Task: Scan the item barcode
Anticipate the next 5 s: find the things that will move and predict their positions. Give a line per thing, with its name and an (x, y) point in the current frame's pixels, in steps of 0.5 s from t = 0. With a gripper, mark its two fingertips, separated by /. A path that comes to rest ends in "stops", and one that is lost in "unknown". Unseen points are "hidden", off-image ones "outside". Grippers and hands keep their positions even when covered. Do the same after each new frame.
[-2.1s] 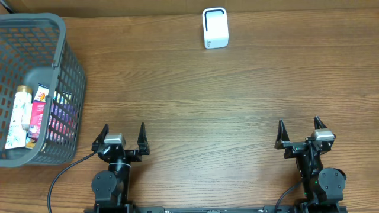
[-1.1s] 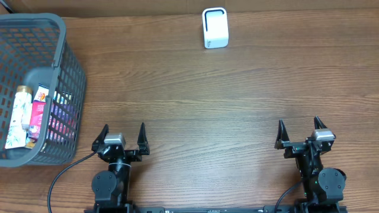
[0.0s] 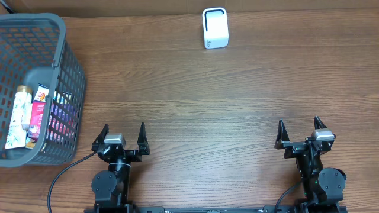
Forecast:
robot's left gripper: (109, 126)/(139, 124) (106, 116)/(140, 119) (79, 117)/(128, 125) (73, 68)/(118, 72) outside/(21, 20) outside outside (7, 116)/(30, 97) (17, 122)/(43, 101) (30, 127)/(55, 108) (43, 122)/(50, 116)

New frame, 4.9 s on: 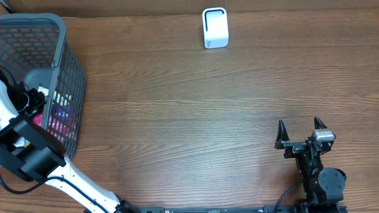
pink and purple Carefree pack: (52, 120) (52, 120) (27, 83) (38, 22) (137, 29) (174, 65) (212, 102) stops
robot's left gripper: (38, 124)/(53, 113) (46, 120)/(46, 120) (9, 76)/(9, 76) outside (139, 16)/(139, 16) (200, 77)/(202, 77) (196, 75)/(207, 74) (205, 85)/(205, 85) (198, 103)/(198, 103) (178, 59)/(179, 59) (74, 34)/(112, 21)

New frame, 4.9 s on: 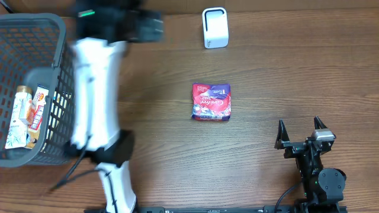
robot's left gripper: (112, 34)/(148, 28) outside outside/(16, 79) (8, 106)/(29, 92) (6, 108)/(33, 92) (16, 102)/(43, 82) (10, 111)/(38, 89) (15, 127)/(41, 106) (14, 119)/(39, 102) (24, 120)/(44, 108) (35, 116)/(37, 115)

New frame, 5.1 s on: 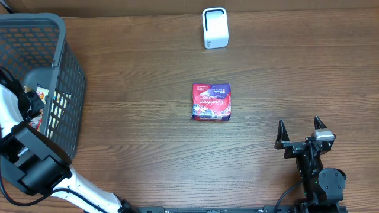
yellow snack bag: (46, 117) (46, 117) (44, 117) (44, 117) (44, 117) (43, 117) (42, 116) (36, 103) (24, 76) (30, 37) (126, 38)
small orange tissue pack: hidden (32, 111) (39, 92) (40, 92) (40, 89) (39, 84) (39, 78) (39, 77) (39, 77) (39, 77) hidden
robot's left gripper: (36, 116)/(36, 115) (32, 113)/(33, 113) outside/(0, 69) (20, 94)/(44, 74) (45, 114)/(66, 99) (34, 121)/(60, 107) (39, 124)/(62, 112) (50, 119)/(50, 119) (24, 70)/(24, 70) (24, 21)/(24, 21) (134, 33)/(134, 33)

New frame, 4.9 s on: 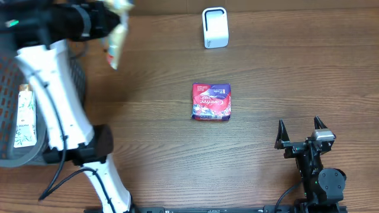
pink and purple Carefree pack: (211, 102) (211, 102) (212, 102) (218, 102) (231, 102) (238, 103) stops
yellow snack bag: (116, 31) (157, 65) (172, 90) (188, 100) (201, 96) (202, 97) (199, 97) stops
robot's left gripper: (120, 25)/(120, 25) (164, 73)/(164, 73) (183, 97)/(183, 97) (194, 99)/(194, 99) (211, 92)/(213, 91) (203, 92)/(209, 89) (185, 65)/(194, 62) (98, 39)/(132, 22) outside outside/(17, 61) (1, 95)/(28, 76)

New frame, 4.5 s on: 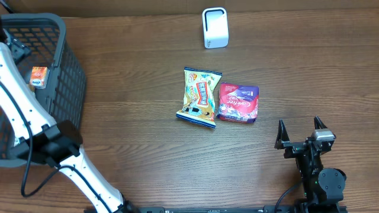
robot's left gripper: outside/(17, 61) (1, 95)/(28, 76) outside/(18, 78) (2, 112)/(29, 87) (14, 130)/(41, 106) (22, 124)/(30, 116) (18, 137)/(18, 137) (12, 149)/(12, 149) (2, 152)/(2, 152) (14, 152)/(15, 152) (12, 156)/(12, 156)

